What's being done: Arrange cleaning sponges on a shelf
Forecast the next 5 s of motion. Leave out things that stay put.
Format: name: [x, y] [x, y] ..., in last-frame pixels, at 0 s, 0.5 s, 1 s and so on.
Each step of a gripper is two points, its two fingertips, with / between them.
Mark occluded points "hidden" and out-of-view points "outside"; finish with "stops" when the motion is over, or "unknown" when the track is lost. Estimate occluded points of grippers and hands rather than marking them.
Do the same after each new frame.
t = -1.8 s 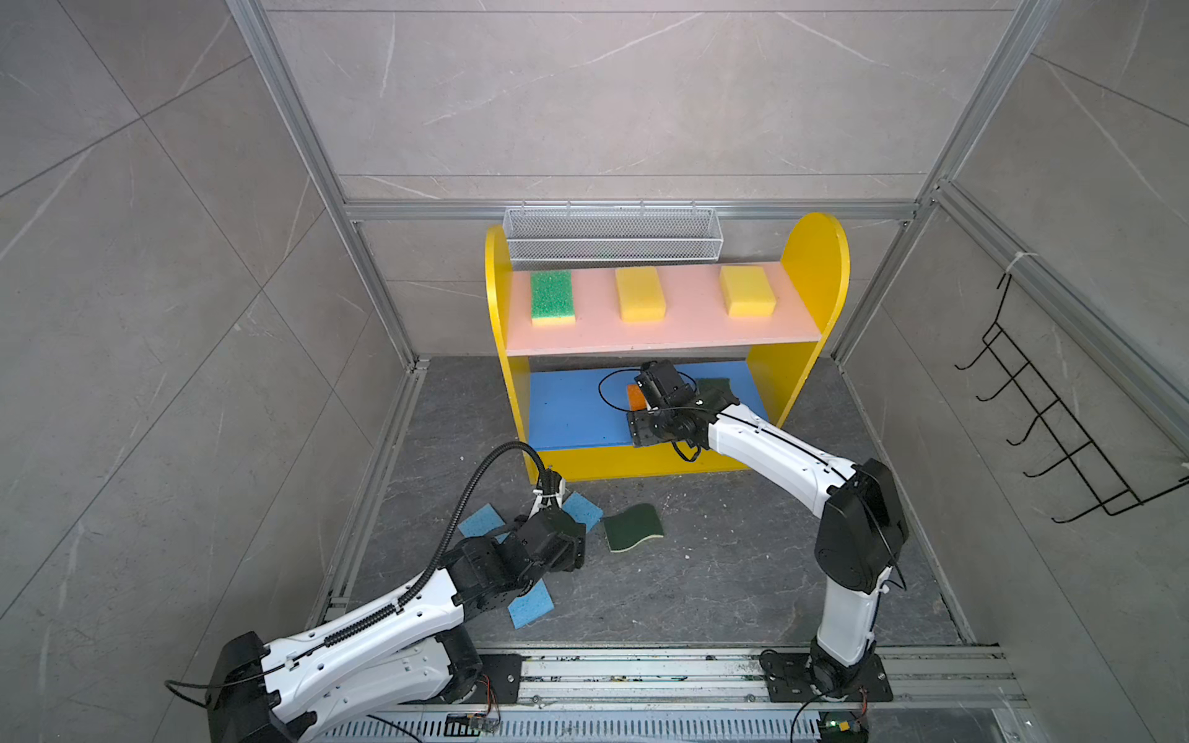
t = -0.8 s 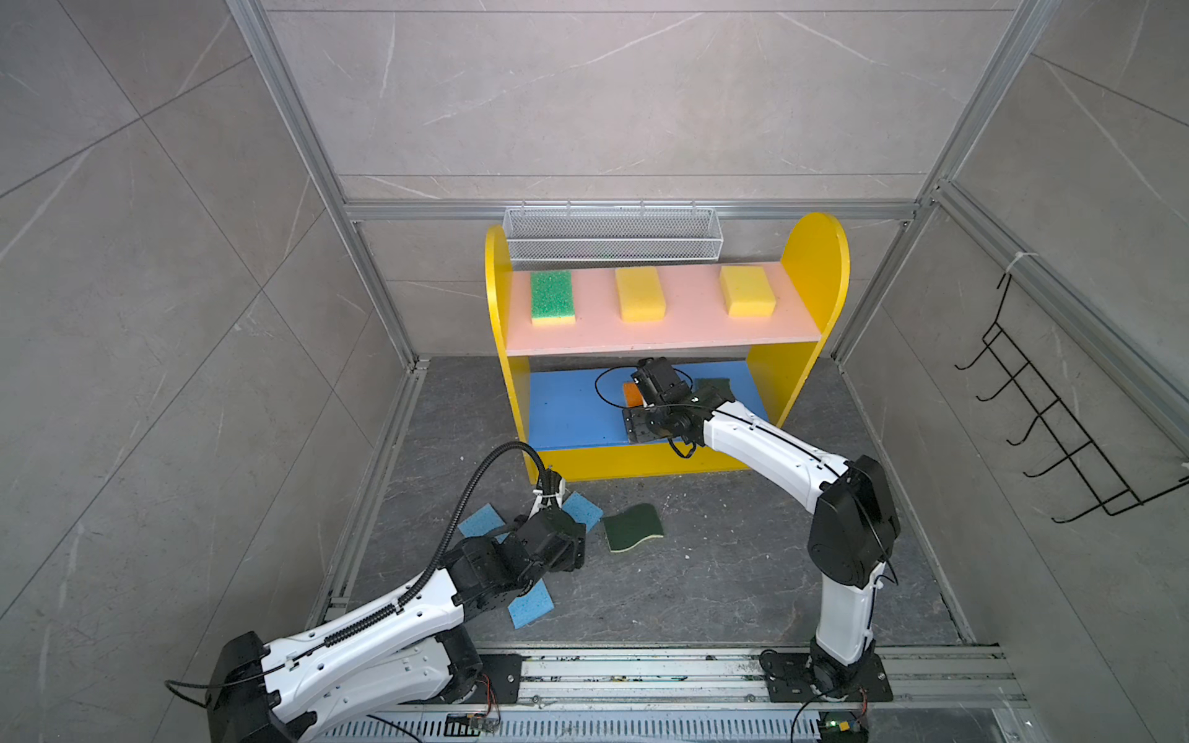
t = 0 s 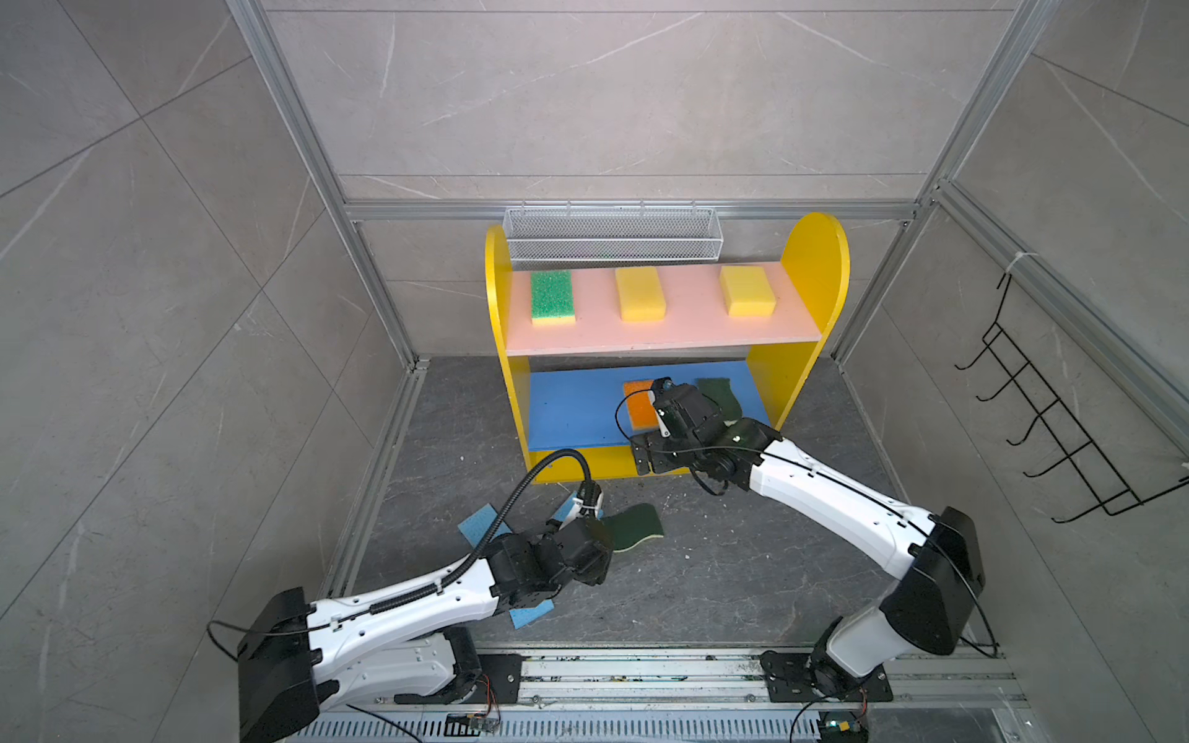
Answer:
dark green wavy sponge: [633, 528] [633, 528] [634, 528] [638, 528] [648, 528] [656, 528] [657, 529] [661, 531] hidden hidden [618, 455]
robot's left gripper: [572, 532]/[607, 546] [601, 536]/[638, 562] [599, 527]/[639, 554] [608, 532]/[643, 560] [629, 541]/[661, 571] [615, 532]/[650, 564] [626, 526]/[658, 559] [631, 536]/[659, 565] [643, 536]/[665, 557] [628, 524]/[650, 537] [604, 485]/[630, 494]
robot's right gripper: [634, 449]/[679, 436] [680, 491]/[729, 483] [709, 512]/[759, 507] [719, 516]/[771, 511] [725, 519]/[777, 514] [739, 519]/[794, 516] stops

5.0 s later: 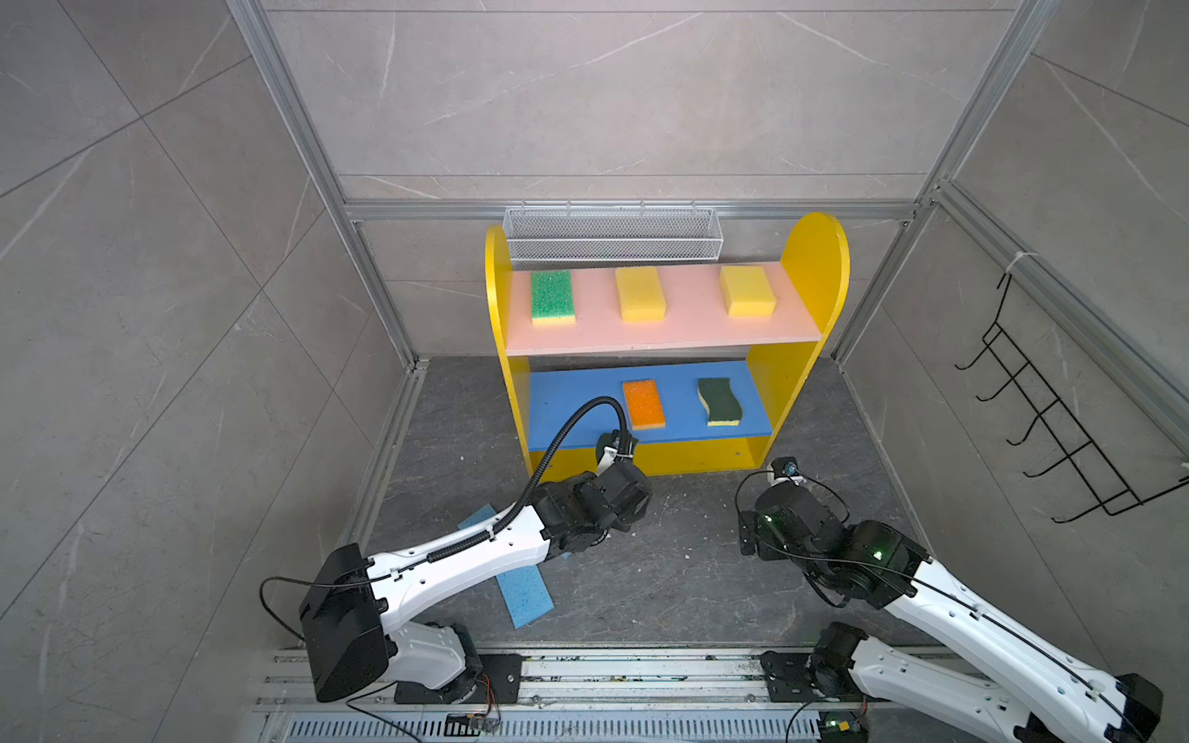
dark green wavy sponge: [615, 453] [597, 440] [580, 426] [566, 414] stops
robot's left gripper: [601, 484]/[627, 492] [566, 457]/[592, 461] [555, 447]/[581, 451] [558, 440]/[584, 444] [549, 427]/[576, 431] [552, 420]/[581, 424] [548, 419]/[580, 424] [543, 420]/[579, 424] [540, 424]/[575, 427] [546, 427]/[581, 432] [545, 431]/[585, 438]
robot's right gripper: [741, 520]/[796, 515] [734, 520]/[788, 514] [728, 514]/[782, 508] [723, 513]/[776, 507] stops

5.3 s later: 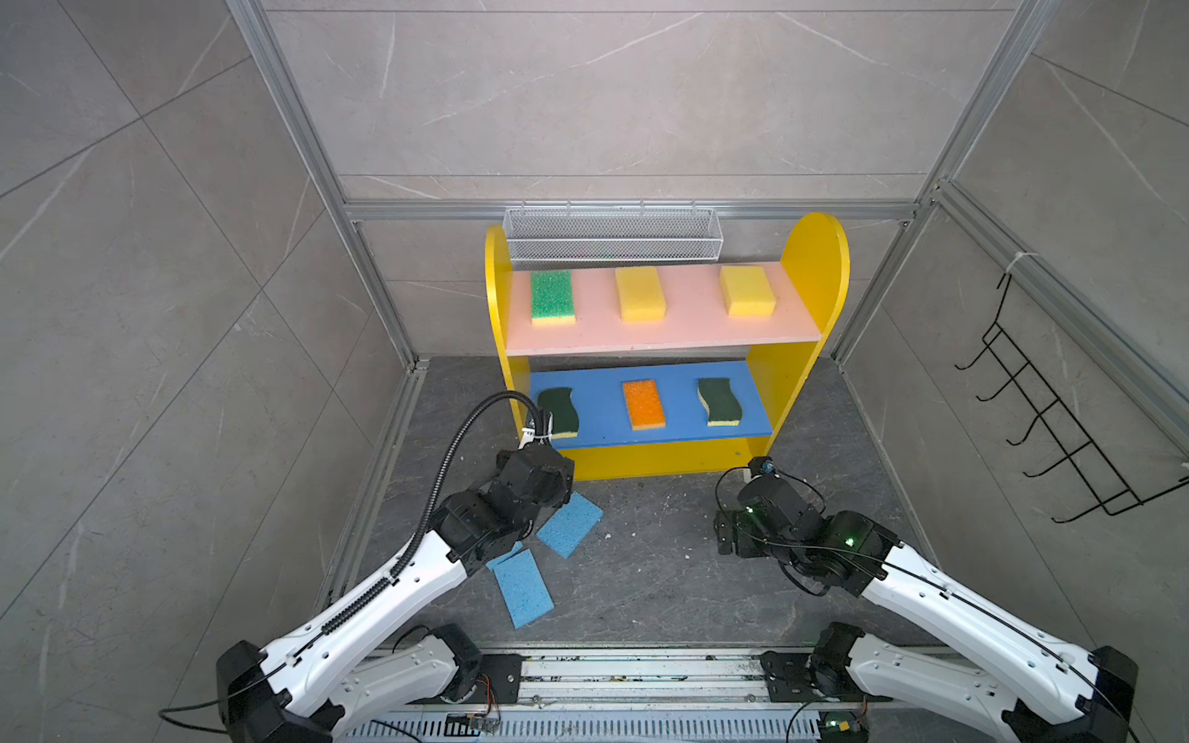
robot's left gripper: [524, 455]/[565, 461] [500, 514]/[539, 515] [511, 534]/[546, 532] [544, 456]/[587, 455] [540, 430]/[581, 427] [543, 427]/[583, 424] stops

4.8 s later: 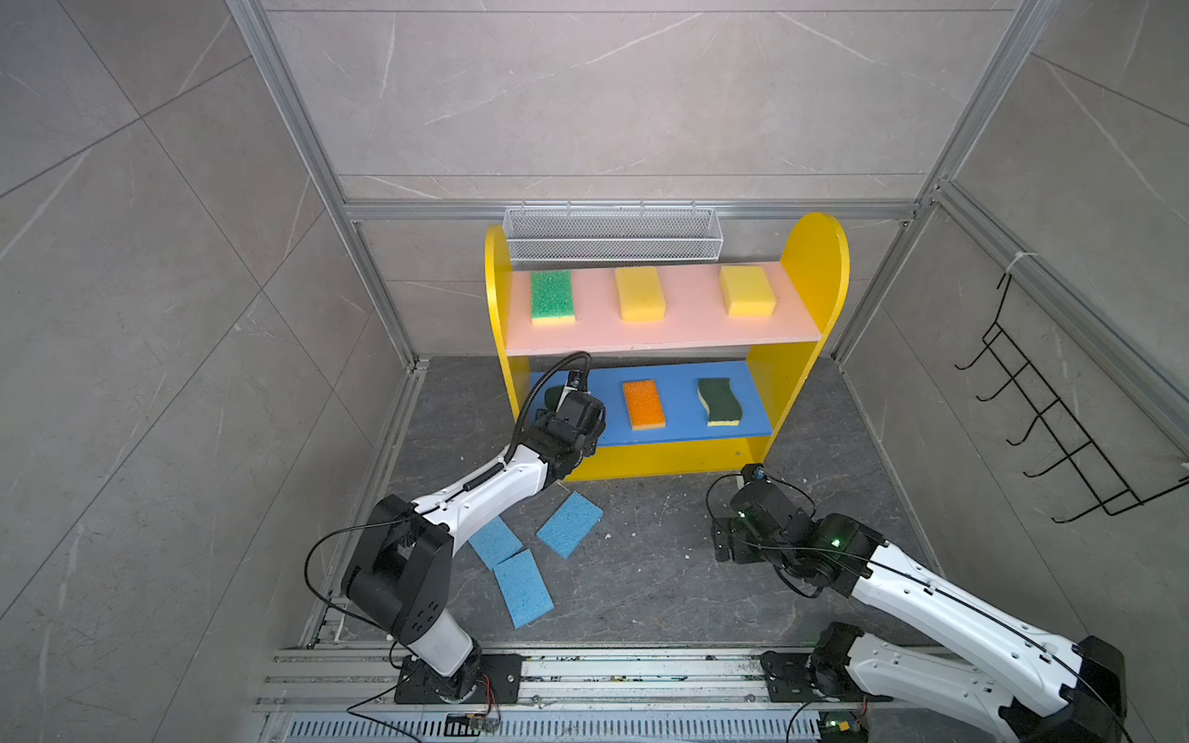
flat blue sponge: [570, 524] [570, 524] [570, 524] [570, 524] [570, 524] [572, 523] [580, 519] [592, 516] stops
robot's left gripper: [548, 420]/[584, 426] [546, 428]/[583, 435] [549, 459]/[589, 472] [517, 531]/[557, 539] [529, 530]/[574, 538] [533, 535]/[578, 543] [541, 540]/[585, 547] [572, 540]/[613, 554] [568, 530]/[612, 544] [558, 522]/[601, 535] [574, 523]/[615, 537]

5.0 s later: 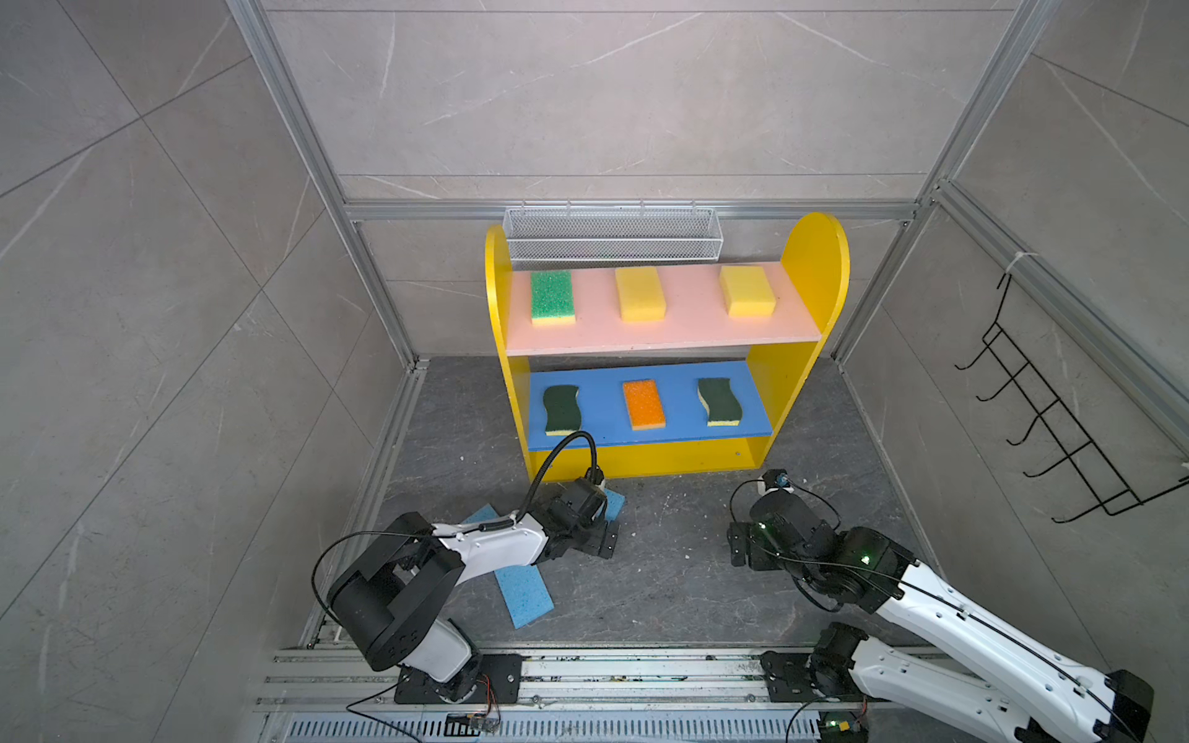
flat blue sponge: [600, 515] [605, 515] [609, 515] [611, 515] [611, 515] [599, 519] [567, 521] [560, 512] [558, 495] [561, 481] [570, 469]
robot's left gripper: [574, 523]/[615, 537] [585, 525]/[627, 537] [588, 530]/[629, 535] [592, 534]/[632, 539] [592, 538]/[634, 540] [585, 543]/[618, 544] [552, 551]/[586, 549] [547, 531]/[581, 533] [540, 518]/[573, 517] [553, 498]/[585, 497] [557, 487]/[589, 486]
robot's right gripper: [729, 534]/[781, 532] [731, 534]/[784, 532] [732, 535]/[784, 533] [728, 540]/[778, 539] [730, 539]/[780, 538] [729, 543]/[779, 543] [719, 542]/[768, 541] [711, 540]/[759, 539] stops

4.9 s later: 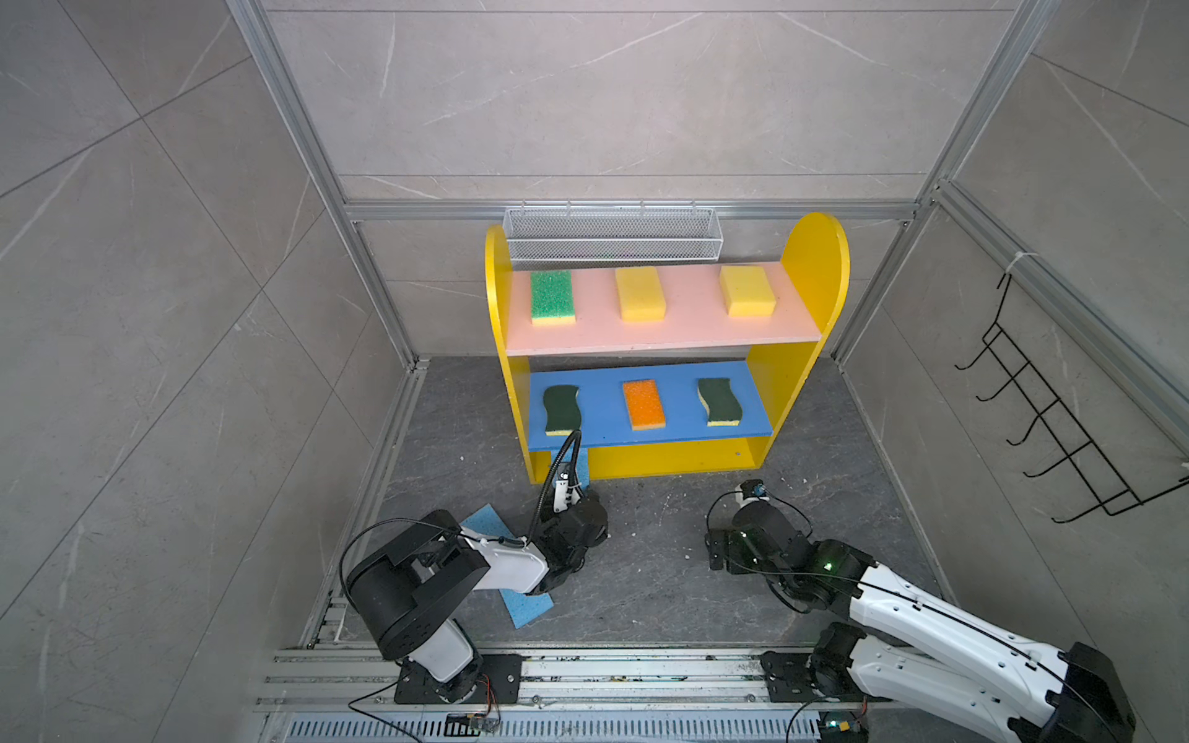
robot's left gripper: [556, 490]/[588, 488] [558, 481]/[589, 479] [553, 482]/[584, 479] [549, 475]/[580, 471] [547, 467]/[583, 462] [551, 467]/[589, 464] [553, 488]/[585, 487] [564, 504]/[574, 503] [549, 504]/[552, 503] [529, 513]/[530, 513] [511, 512]/[513, 512]
robot's right gripper: [706, 539]/[753, 536] [706, 538]/[754, 536] [707, 539]/[754, 537] [706, 540]/[754, 537] [706, 541]/[753, 538] [706, 540]/[753, 537] [710, 539]/[757, 537] [710, 541]/[756, 537] [680, 545]/[696, 543] [623, 534]/[632, 533] [580, 517]/[583, 518]

